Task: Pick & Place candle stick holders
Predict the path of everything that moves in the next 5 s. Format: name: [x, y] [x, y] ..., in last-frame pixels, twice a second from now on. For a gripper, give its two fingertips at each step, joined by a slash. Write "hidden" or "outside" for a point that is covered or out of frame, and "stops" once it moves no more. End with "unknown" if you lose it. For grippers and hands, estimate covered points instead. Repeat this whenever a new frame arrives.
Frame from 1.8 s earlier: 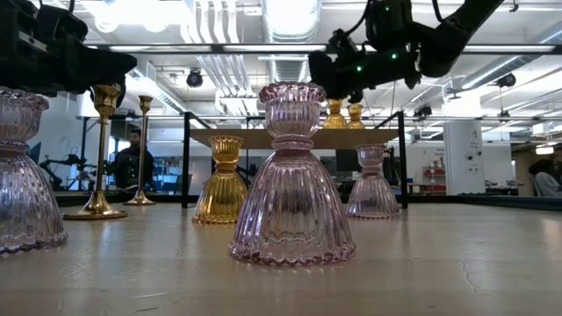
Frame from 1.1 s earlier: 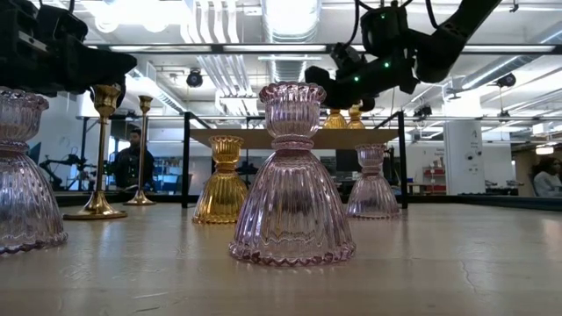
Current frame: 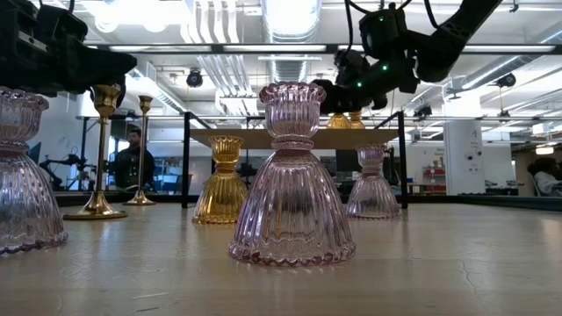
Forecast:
robot's left gripper: [134, 70]/[132, 69] [134, 70]/[132, 69] [134, 70]/[132, 69] [134, 70]/[132, 69] [141, 76]/[139, 74] outside outside outside [225, 60]/[224, 58] [229, 91]/[225, 87] [239, 125]/[229, 113]
robot's right gripper: [325, 110]/[325, 110] [324, 105]/[324, 105] [319, 45]/[319, 45] [347, 7]/[347, 7] outside [386, 2]/[386, 2] [385, 5]/[385, 5] [387, 14]/[387, 14] [390, 24]/[390, 24] stops

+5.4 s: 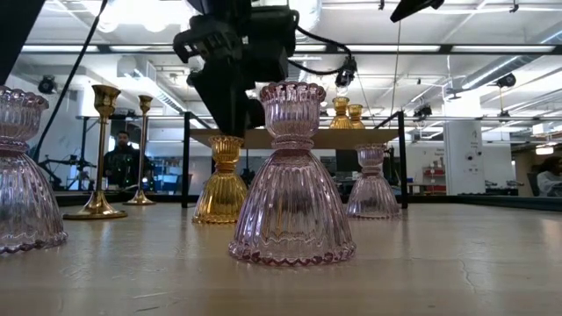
amber glass candlestick holder: [225, 182] [225, 182] [226, 177] [269, 124] [324, 58] [324, 55] [329, 49] [334, 44] [334, 44] [341, 41] [357, 30]
robot's left gripper: [239, 146]/[230, 135] [237, 172]/[229, 162] [237, 161]/[236, 158] [271, 84]/[271, 81] [308, 45]/[309, 43] [308, 44]/[309, 41] [313, 36]/[315, 34] [315, 33]/[316, 31] [316, 32]/[317, 30] [316, 33]/[320, 25] [317, 33]/[325, 13]
robot's right gripper: [392, 22]/[392, 22] [392, 22]/[392, 22] [393, 23]/[393, 23] [393, 23]/[393, 23] [372, 17]/[372, 17] [347, 16]/[348, 18] [327, 18]/[333, 21] [321, 44]/[328, 42] [321, 39]/[325, 39] [323, 37]/[326, 36] [344, 18]/[348, 20]

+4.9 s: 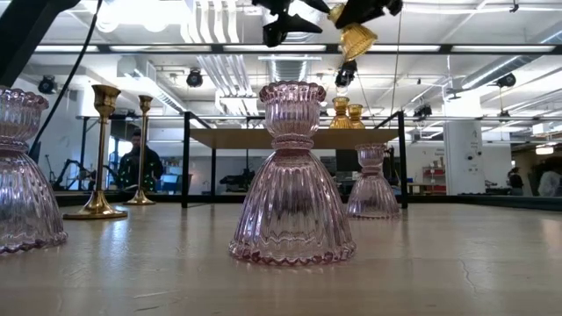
amber glass candlestick holder: [353, 34] [372, 13] [376, 45] [373, 62] [364, 83] [356, 103] [365, 109] stops
robot's left gripper: [318, 31]/[325, 14] [320, 28]/[329, 7] [323, 21]/[331, 4] [308, 9]/outside [259, 2]/outside [238, 1]/outside stops
robot's right gripper: [339, 27]/[344, 28] outside/[362, 4] [366, 35]/[369, 39] [365, 55]/[369, 58] [351, 77]/[355, 79] [347, 97]/[352, 99] [357, 103]/[362, 105] [361, 104]/[366, 106] [362, 105]/[368, 107] stops

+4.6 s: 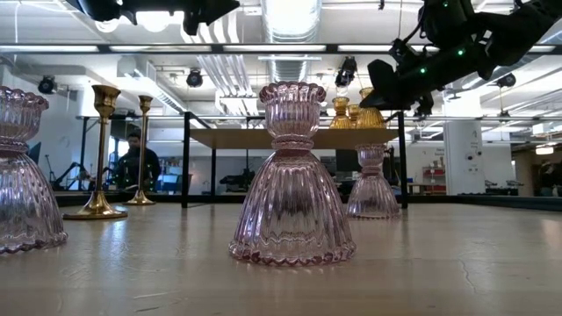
pink glass candlestick holder: [372, 183] [372, 183] [372, 183] [372, 183] [372, 183] [372, 183] [372, 183] [372, 183] [372, 183] [367, 178] [369, 164]
robot's left gripper: [239, 2]/outside [238, 2]/outside [239, 2]/outside [239, 2]/outside outside [252, 25]/[255, 7] [251, 34]/[254, 17] [251, 35]/[254, 18] stops
robot's right gripper: [361, 107]/[369, 109] [359, 106]/[370, 109] [361, 100]/[375, 102] [384, 57]/[394, 67] outside outside [387, 49]/[387, 51] [370, 118]/[370, 123] [368, 149]/[368, 153] [368, 164]/[367, 167] [371, 156]/[371, 157]

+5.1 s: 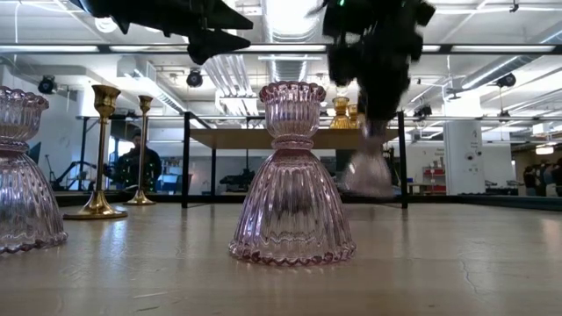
pink glass candlestick holder: [370, 162] [338, 66] [326, 61] [323, 58] [322, 56] [321, 50] [306, 42] [274, 46] [249, 75] [236, 103] [229, 117]
robot's left gripper: [250, 40]/[253, 23] [273, 41]/[279, 29] [320, 38]/[330, 31] [333, 47]/[343, 41] [336, 47]/[341, 45] [334, 44]/[339, 41] [316, 41]/[321, 40] [280, 30]/[286, 26] [254, 73]/[261, 70] [237, 100]/[244, 98] [233, 114]/[240, 112]
robot's right gripper: [370, 138]/[370, 139] [349, 49]/[349, 50] [338, 45]/[339, 46] [334, 41]/[335, 42] [335, 40]/[335, 41] [333, 34]/[334, 38] outside/[365, 3] [419, 24]/[421, 28] [447, 72]/[450, 75] [444, 77]/[447, 79] [444, 76]/[447, 79]

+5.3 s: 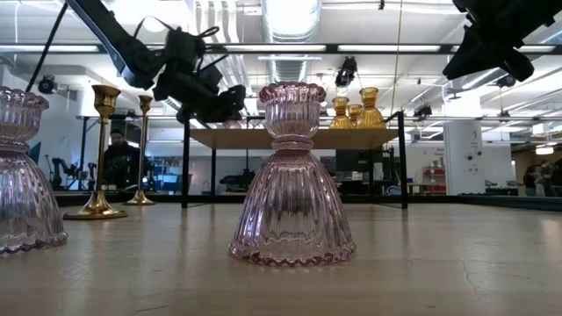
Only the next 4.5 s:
robot's left gripper: [235, 120]/[242, 118] [234, 121]/[242, 120] [232, 124]/[243, 122] [230, 126]/[245, 123] [223, 114]/[241, 110] [226, 82]/[238, 66] [225, 5]/outside outside [208, 8]/outside [146, 45]/[65, 13]

